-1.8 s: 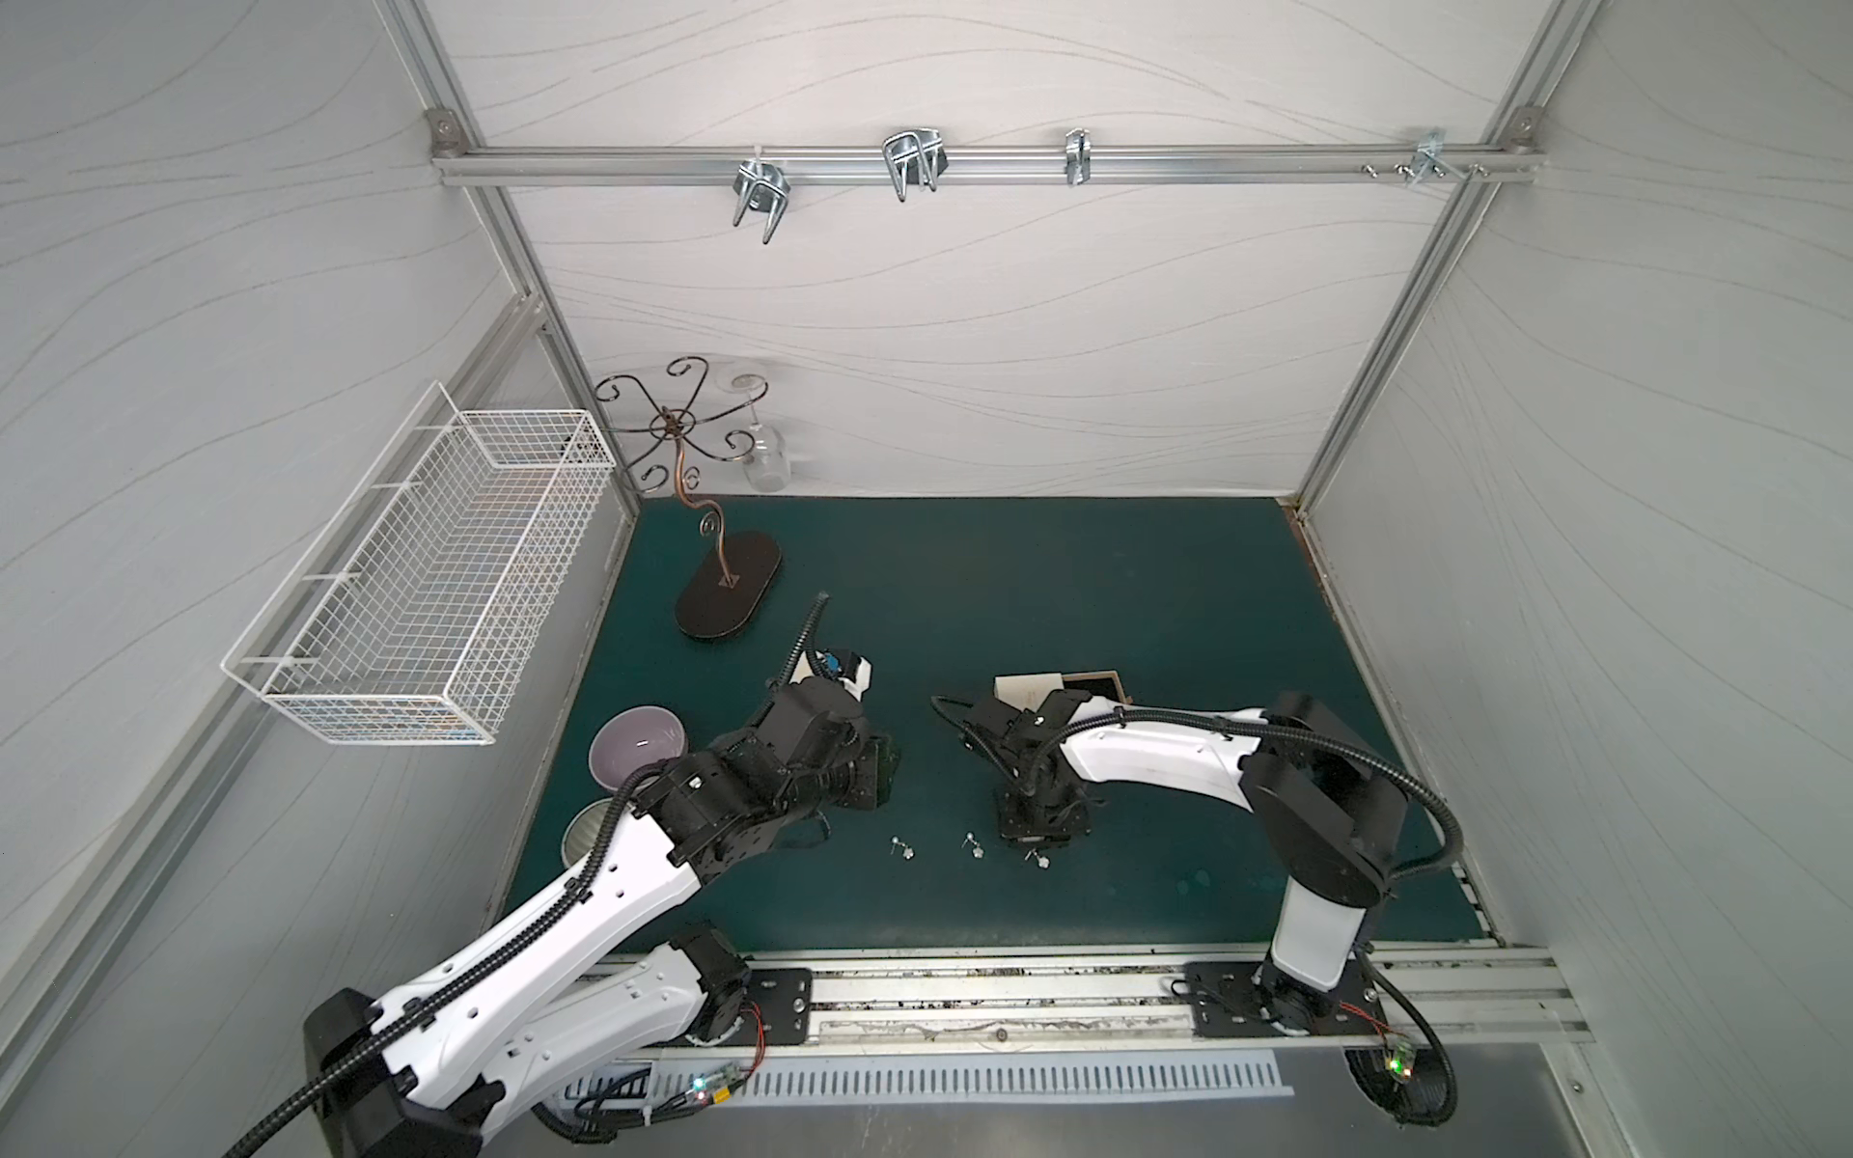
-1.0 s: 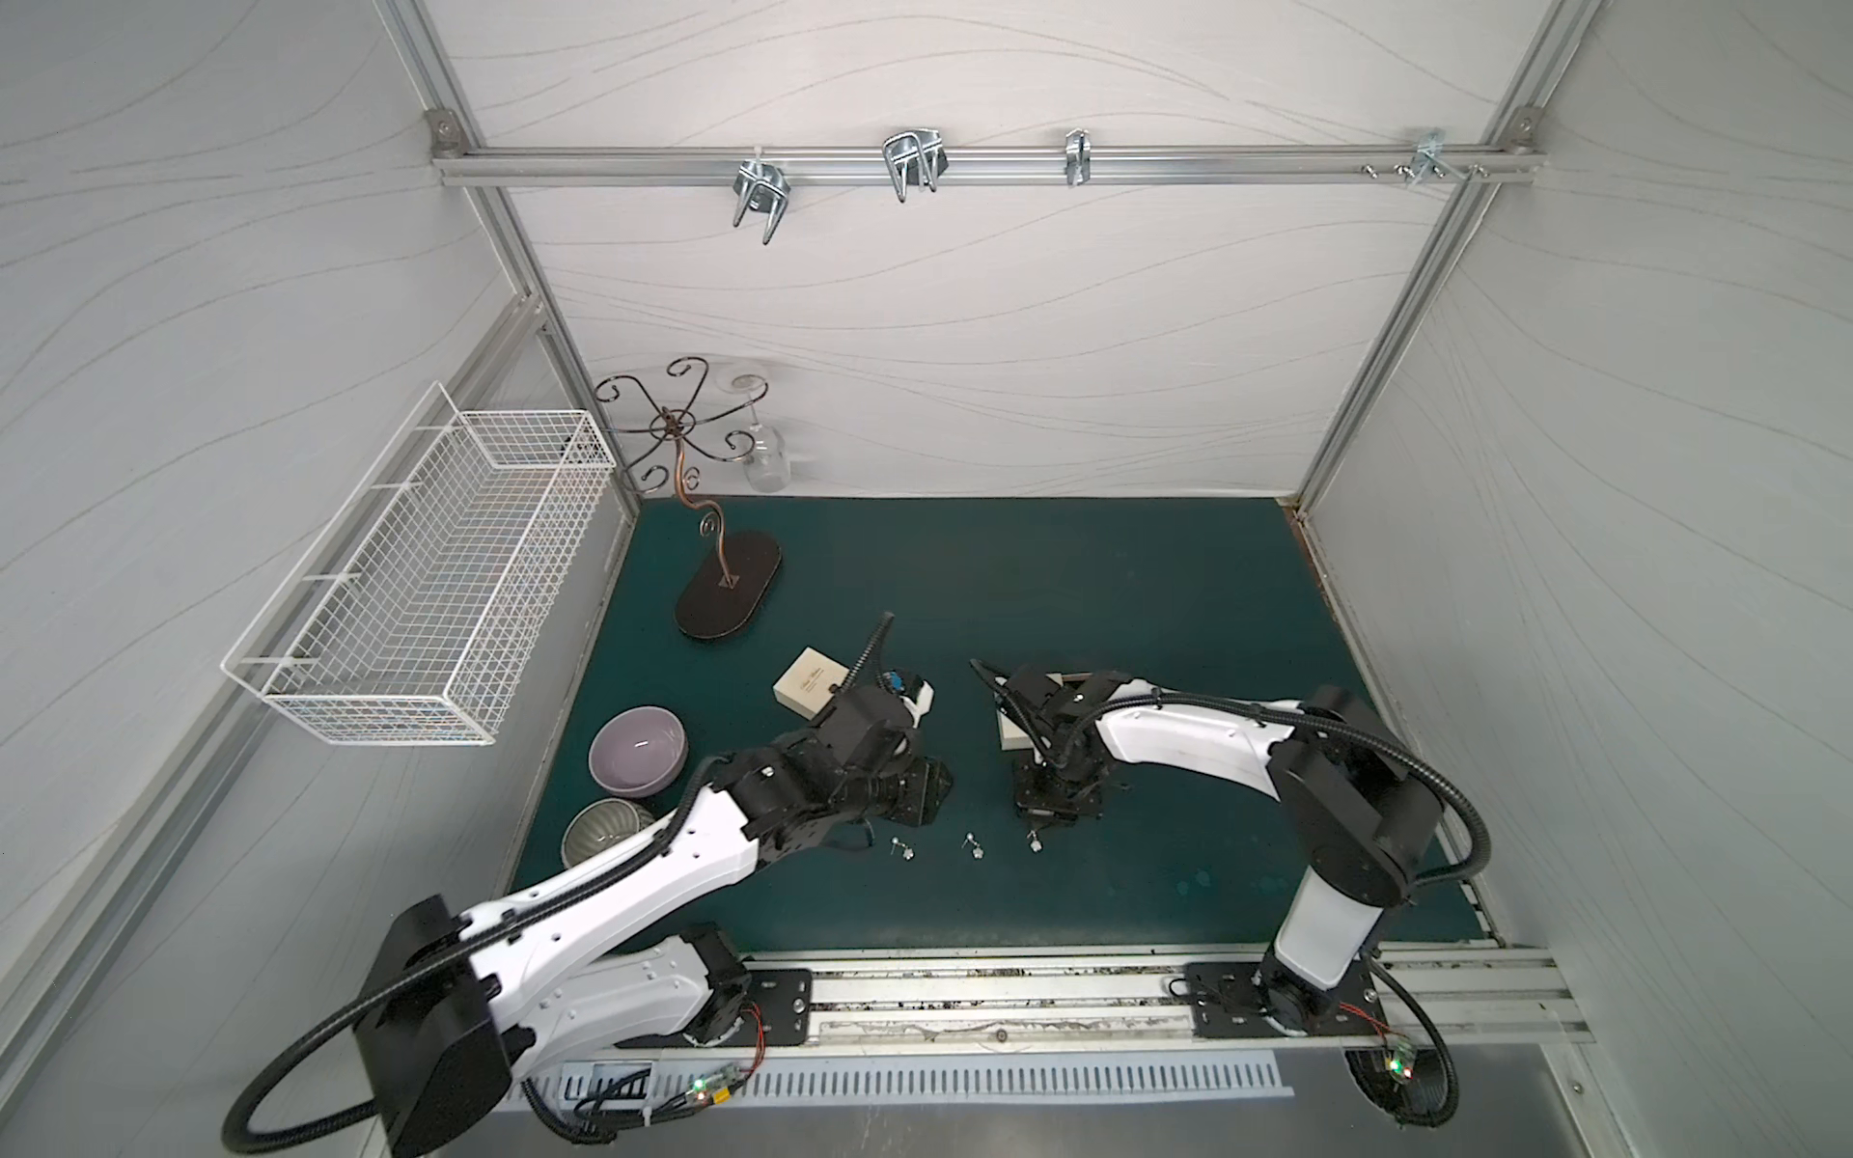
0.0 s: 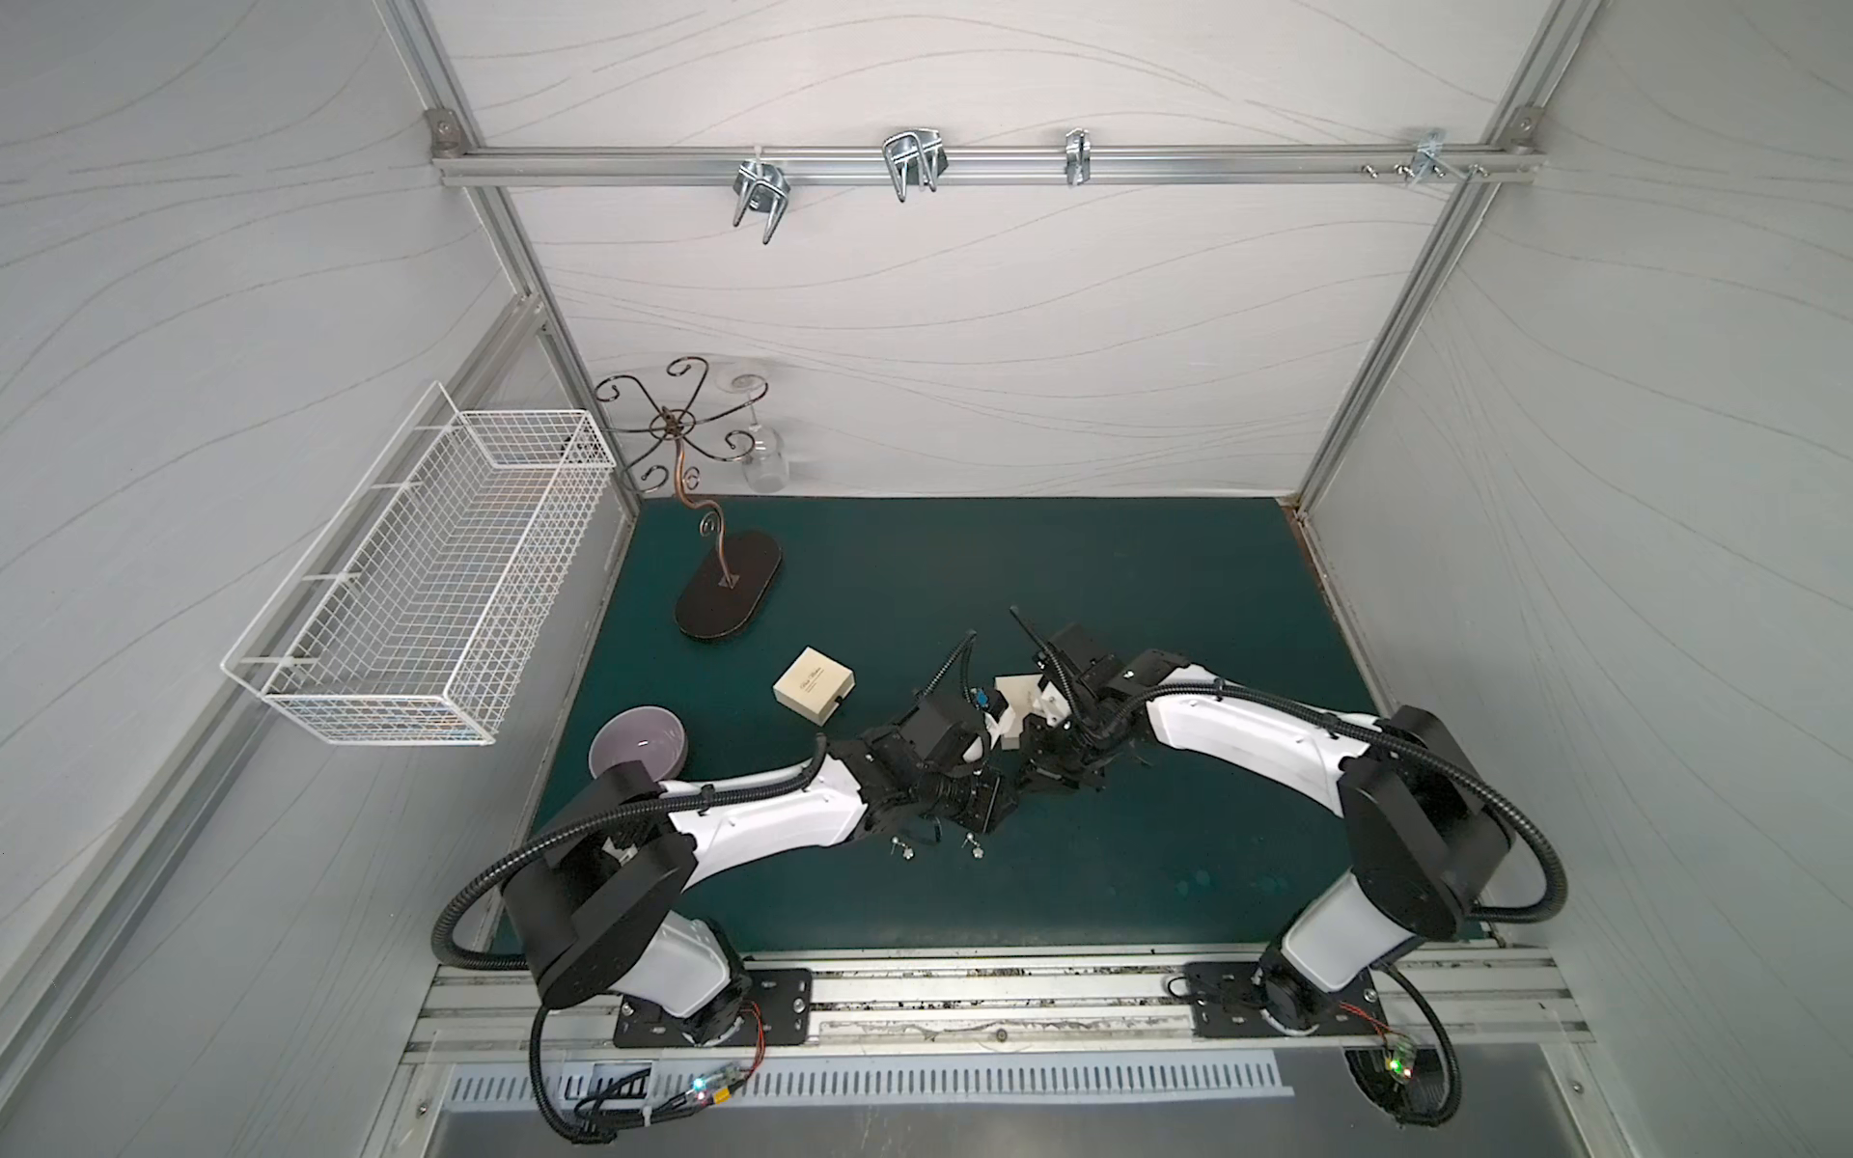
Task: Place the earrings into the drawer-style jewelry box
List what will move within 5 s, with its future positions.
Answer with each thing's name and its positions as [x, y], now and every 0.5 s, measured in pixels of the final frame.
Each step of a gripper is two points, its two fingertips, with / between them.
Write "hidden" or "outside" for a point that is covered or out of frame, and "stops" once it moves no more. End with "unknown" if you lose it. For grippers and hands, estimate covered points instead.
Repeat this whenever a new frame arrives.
small pearl earring: [1019, 790] [1019, 790] [1016, 787] [1030, 738] [1011, 736] [1002, 756] stops
left gripper: [1005, 808]/[1010, 796] [1010, 802]/[1016, 790] [1010, 799]/[1016, 787] [1001, 760]/[1002, 748] [996, 758]/[996, 742] [998, 774]/[998, 758] stops
right gripper: [1016, 782]/[1022, 787] [1016, 782]/[1022, 787] [1016, 779]/[1019, 787] [1030, 731]/[1031, 740] [1013, 730]/[1013, 739] [1002, 752]/[1005, 761] stops

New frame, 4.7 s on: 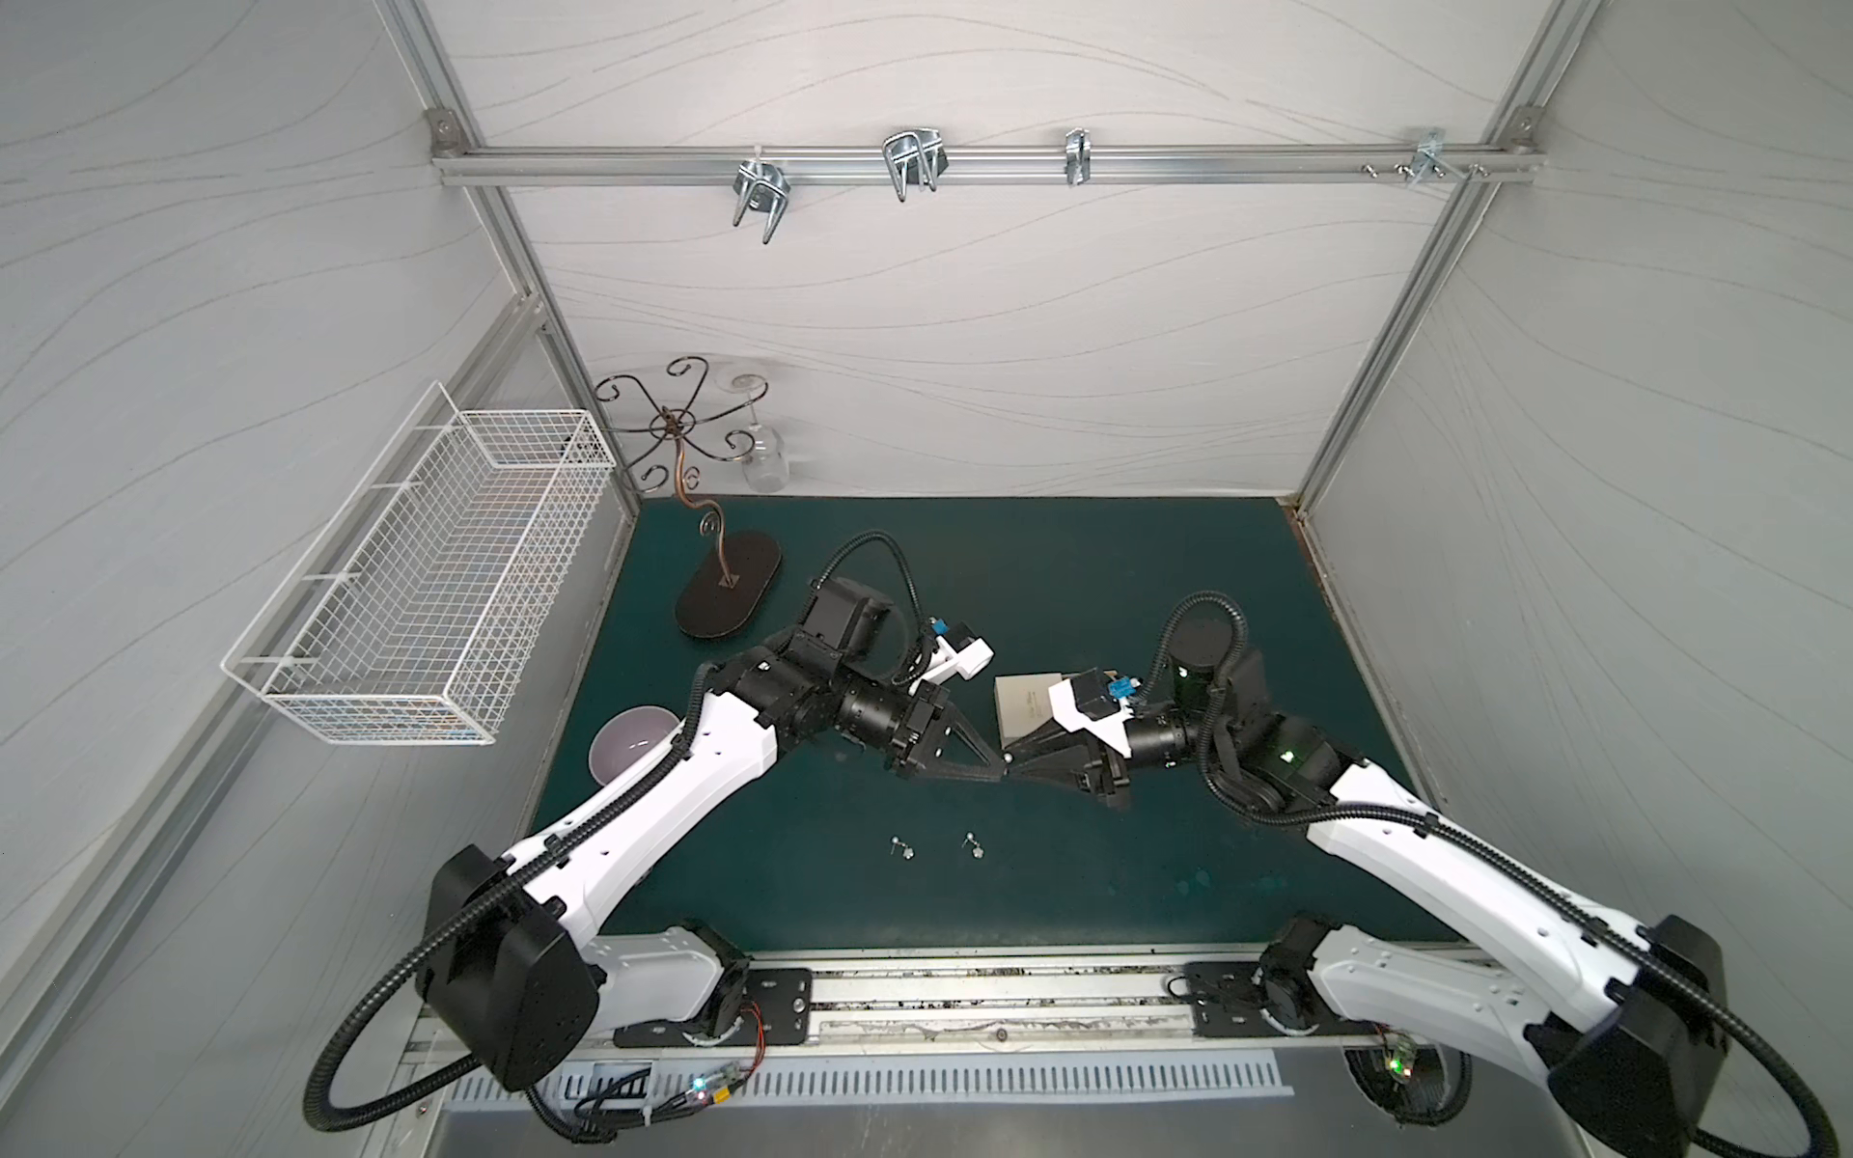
small pearl earring: [1007, 758] [1007, 761] [1009, 761] [1025, 756] [1063, 737] [1088, 723] [1097, 718] stops
left gripper: [1005, 779]/[1007, 767] [1005, 782]/[1007, 770] [996, 770]/[1000, 759] [966, 738]/[971, 727] [946, 741]/[949, 730] [942, 751]/[944, 742] stops
right gripper: [1007, 753]/[1010, 761] [1007, 756]/[1010, 764] [1009, 756]/[1012, 764] [1024, 749]/[1027, 758] [1060, 729]/[1063, 737] [1083, 717]/[1088, 723] [1093, 713]/[1099, 716] stops

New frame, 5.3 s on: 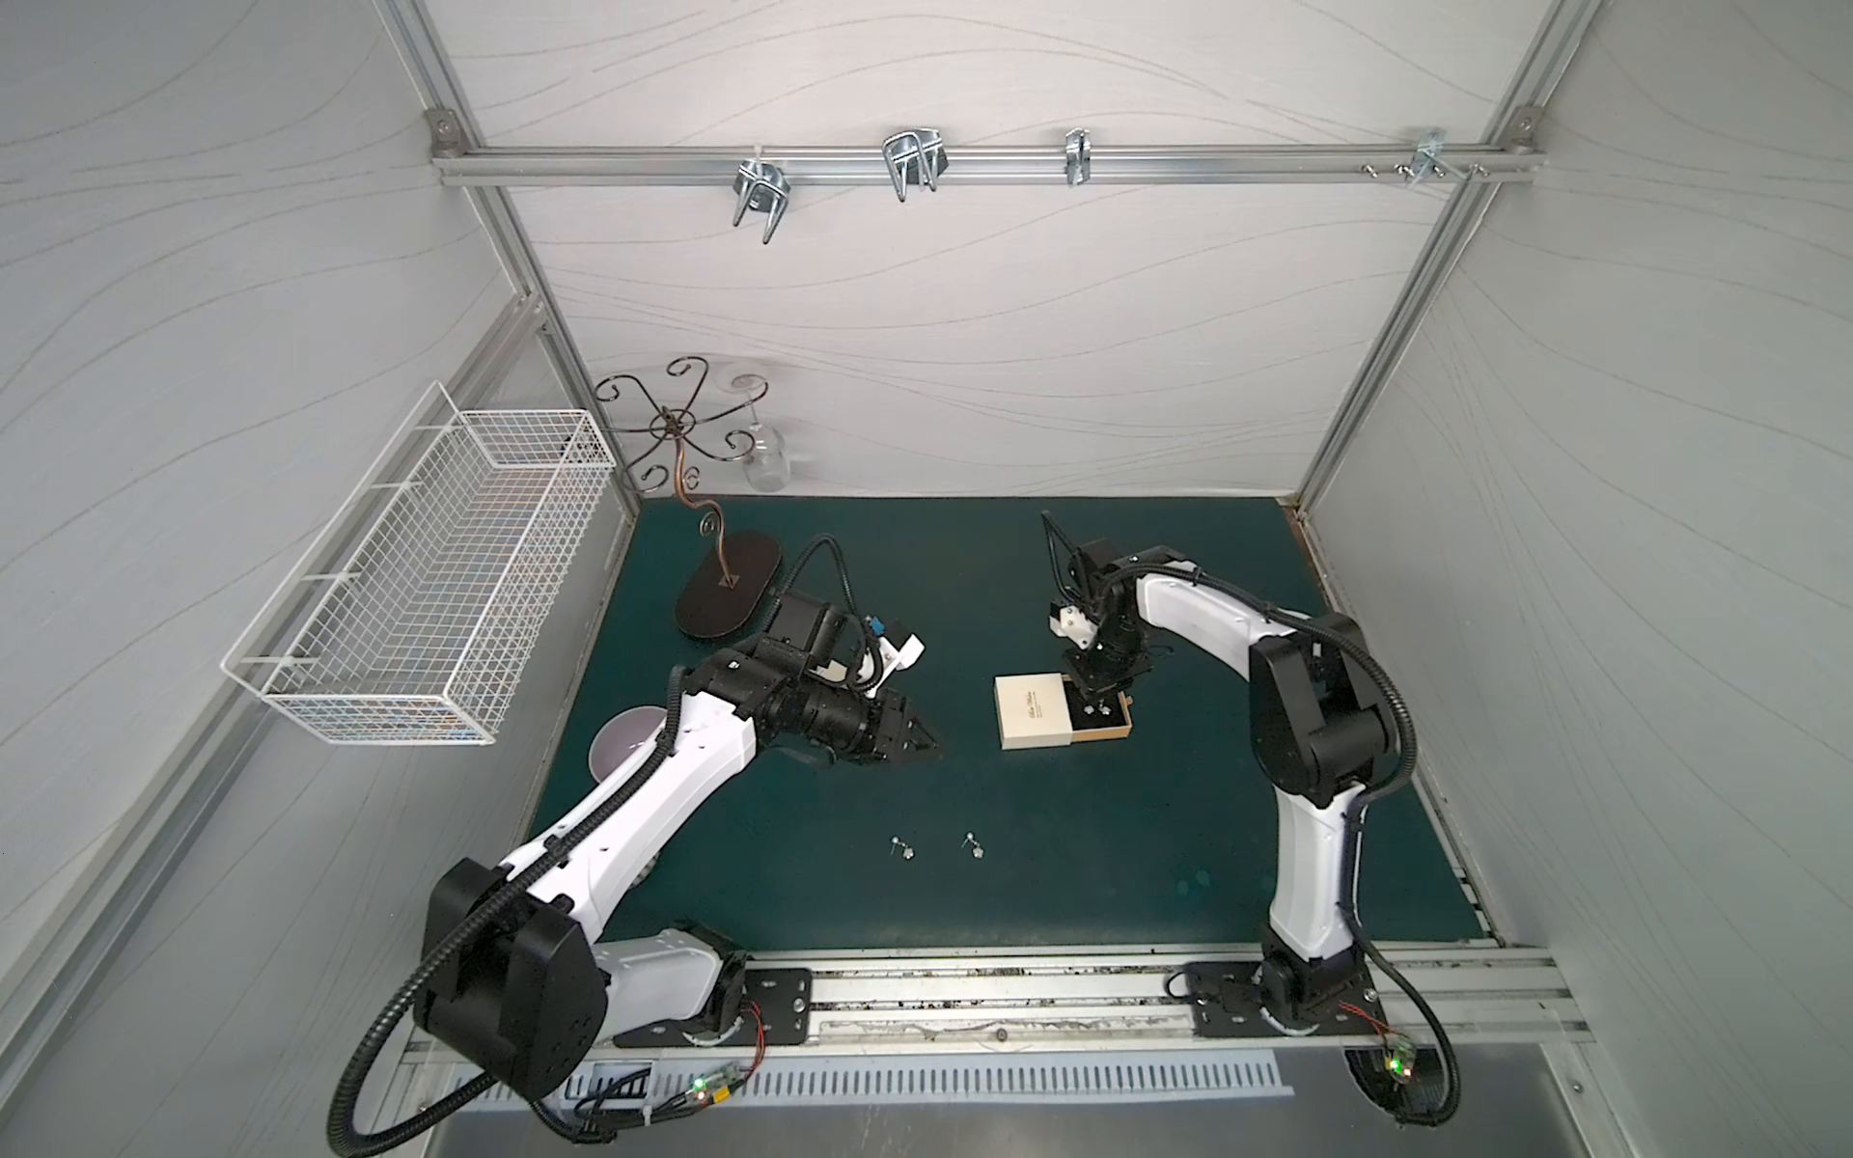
left gripper: [941, 753]/[944, 744] [941, 753]/[944, 744] [939, 753]/[944, 744] [940, 737]/[946, 727] [976, 716]/[981, 706] [1006, 706]/[1012, 697] [1016, 702]/[1022, 693] [1029, 695]/[1035, 686] [1014, 687]/[1020, 678] [917, 649]/[921, 638] [845, 644]/[851, 634]
right gripper: [1089, 701]/[1097, 703] [1087, 699]/[1097, 702] [1086, 692]/[1099, 695] [1108, 675]/[1116, 683] [1115, 673]/[1118, 683] [1104, 676]/[1107, 684] [1078, 680]/[1080, 689] [1056, 680]/[1059, 688] [1048, 674]/[1050, 683] [1031, 657]/[1034, 666] [987, 673]/[990, 681]

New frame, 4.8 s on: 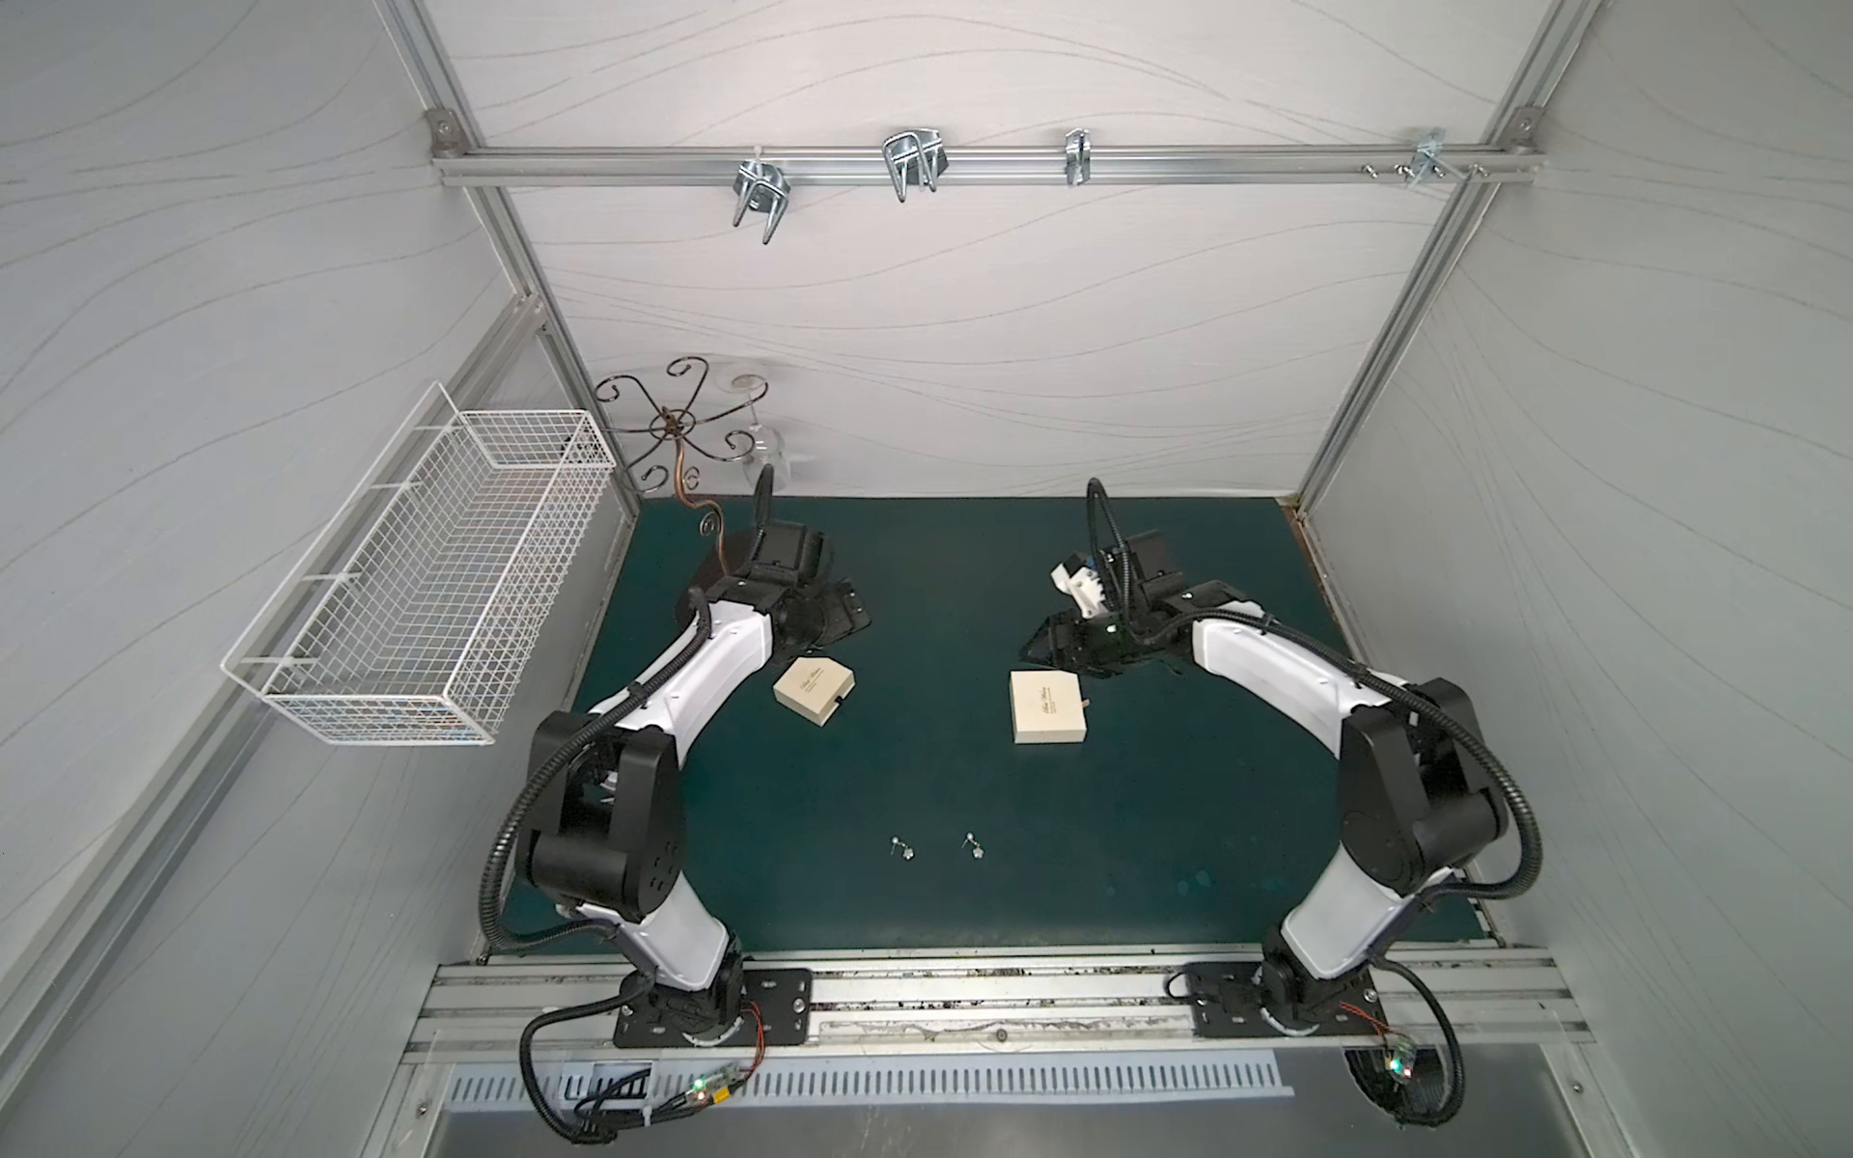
larger cream drawer jewelry box: [1048, 706] [1048, 706] [1048, 706] [1106, 700] [1145, 693] stops
smaller cream drawer jewelry box: [814, 686] [814, 686] [848, 680] [866, 680] [881, 680] [915, 677] [953, 672] [951, 674] [945, 677] stops
left gripper: [866, 628]/[869, 617] [822, 663]/[831, 654] [871, 675]/[877, 666] [890, 672]/[896, 664] [903, 666]/[909, 657] [928, 673]/[934, 664] [948, 680]/[954, 671] [944, 674]/[949, 665] stops
right gripper: [1022, 648]/[1025, 657] [947, 701]/[950, 709] [961, 692]/[964, 701] [1021, 683]/[1024, 691] [1057, 670]/[1060, 679] [1049, 666]/[1053, 676] [1018, 666]/[1024, 680] [999, 660]/[1006, 674] [981, 653]/[989, 668] [973, 655]/[979, 672] [969, 661]/[973, 680]

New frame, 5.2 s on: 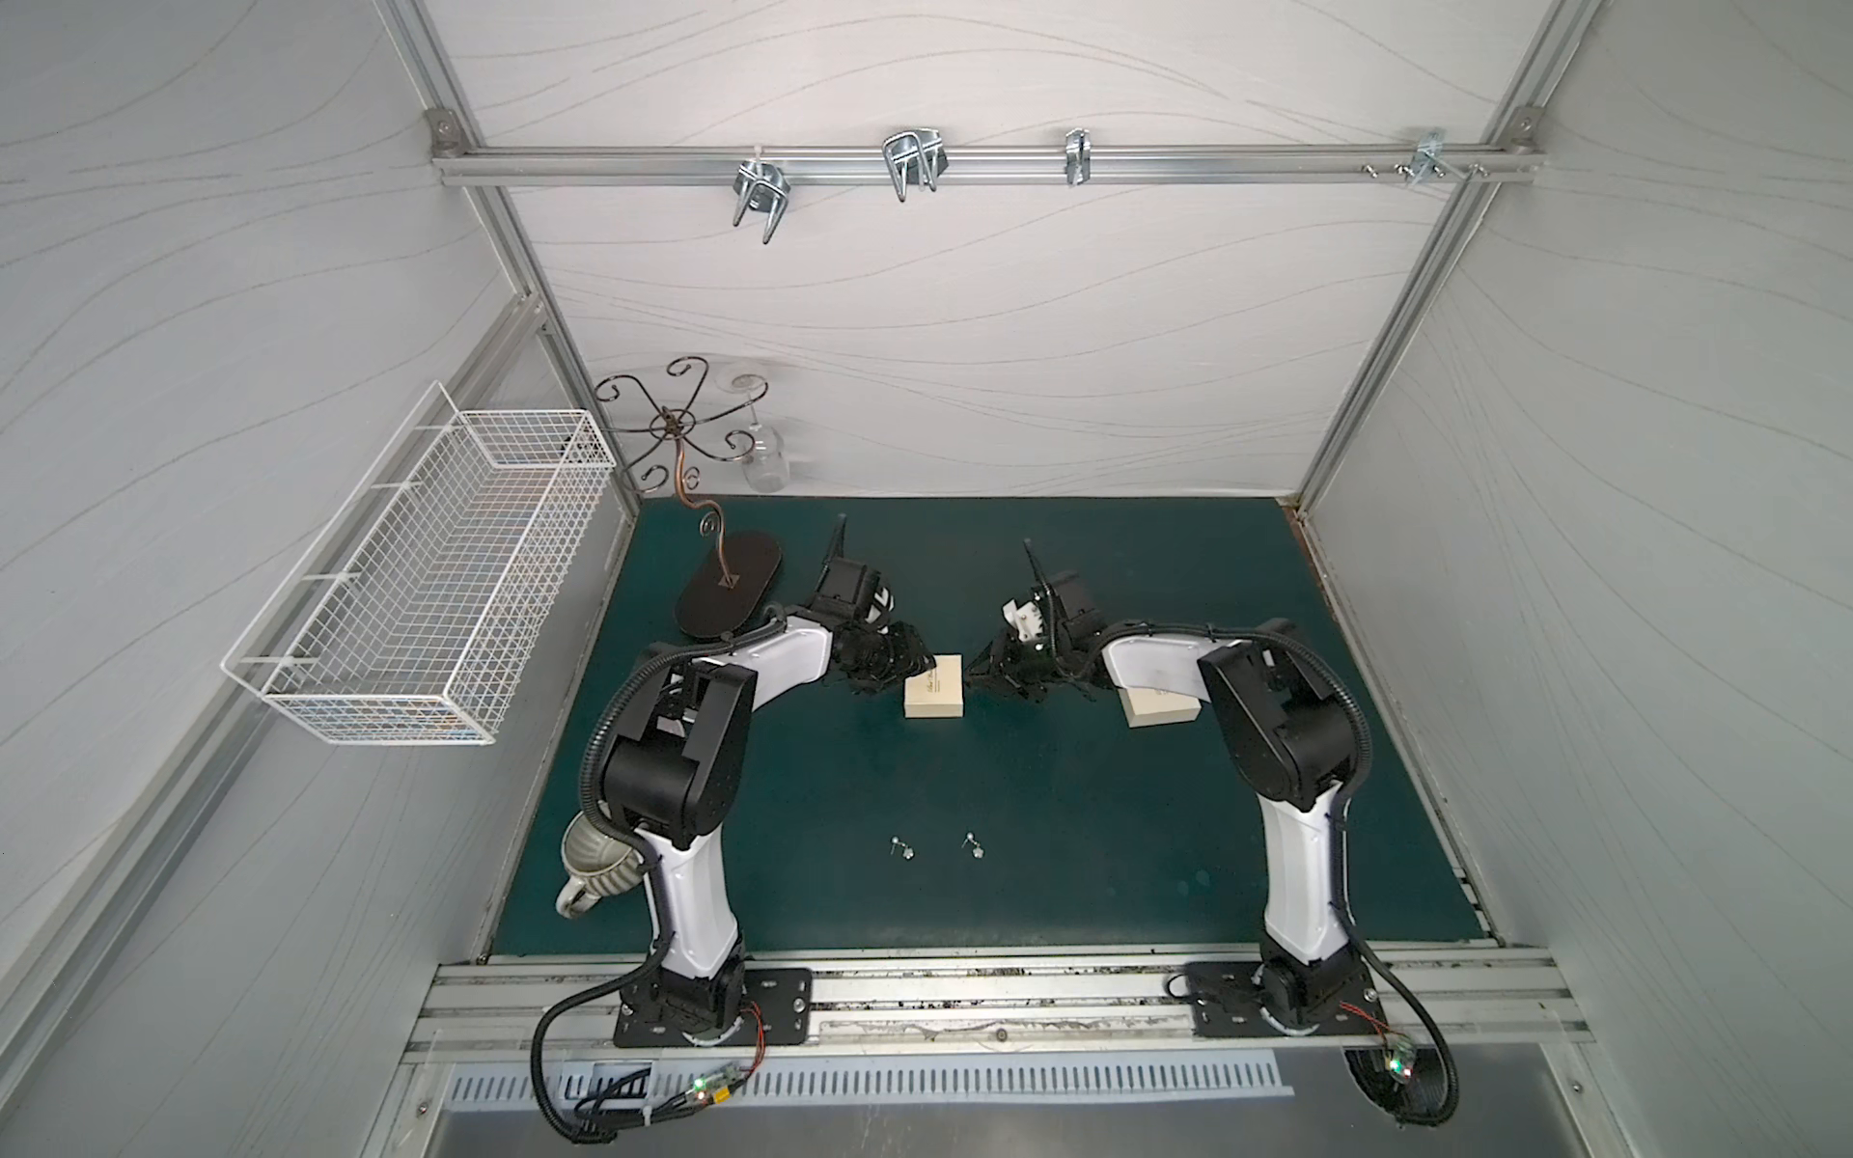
smaller cream drawer jewelry box: [932, 686] [936, 686] [938, 686] [940, 686] [962, 686] [974, 686] [983, 688] [994, 689] stops
right gripper: [967, 663]/[970, 683] [967, 669]/[970, 683] [970, 675]/[973, 683] [977, 677]/[978, 686] [997, 677]/[997, 686] [1013, 677]/[1013, 686] [1028, 680]/[1028, 686] [1052, 677]/[1052, 683] [1058, 676]/[1058, 683] stops

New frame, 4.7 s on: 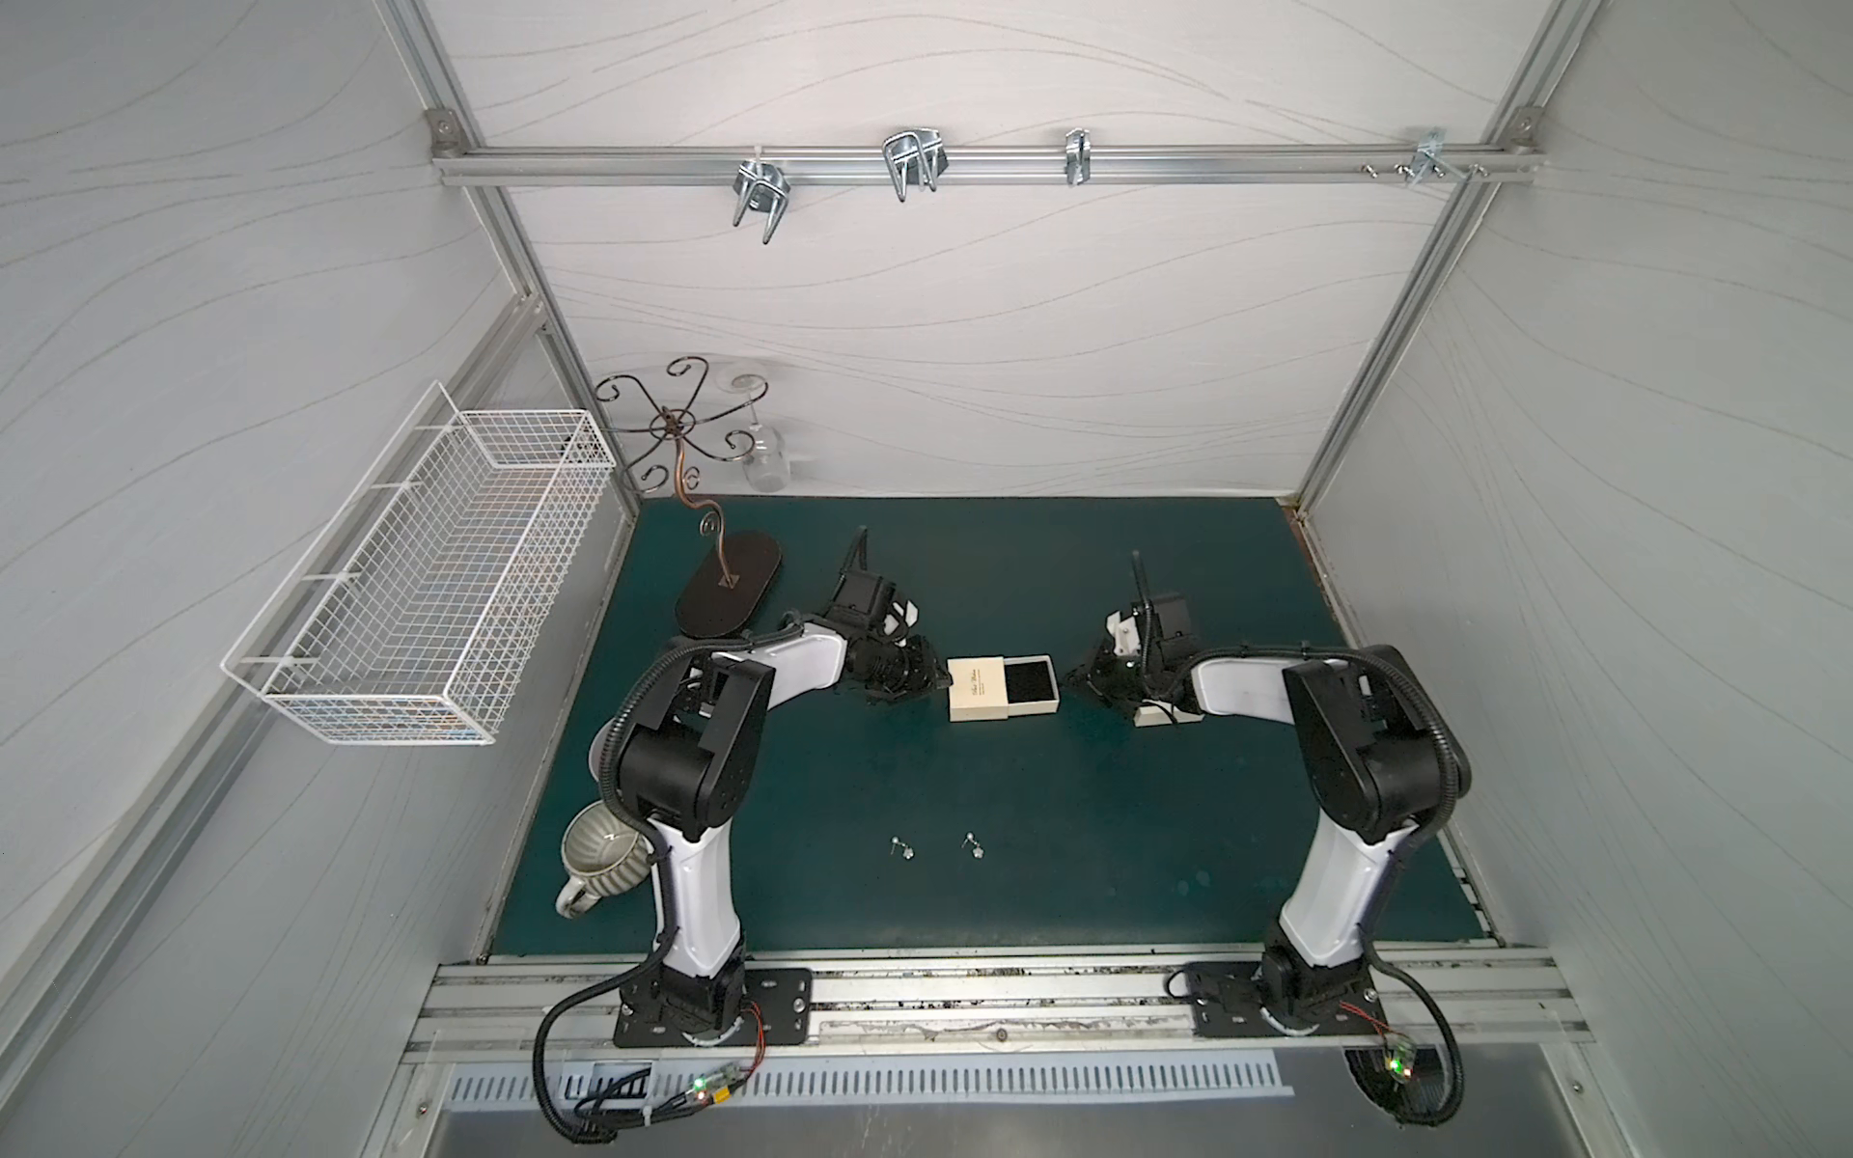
left gripper: [947, 686]/[953, 677] [944, 686]/[950, 677] [946, 686]/[952, 677] [948, 684]/[954, 675] [951, 680]/[957, 671] [953, 678]/[958, 670] [953, 680]/[958, 672] [953, 680]/[959, 671] [943, 672]/[949, 663] [906, 694]/[912, 684] [880, 741]/[886, 730]
right gripper: [1065, 675]/[1065, 683] [1065, 675]/[1068, 683] [1063, 666]/[1068, 679] [1058, 663]/[1063, 676] [1050, 663]/[1054, 673] [1042, 663]/[1045, 672] [1036, 662]/[1039, 671] [1034, 661]/[1037, 669] [1042, 663]/[1045, 672] [1024, 714]/[1029, 723] [984, 790]/[993, 799]

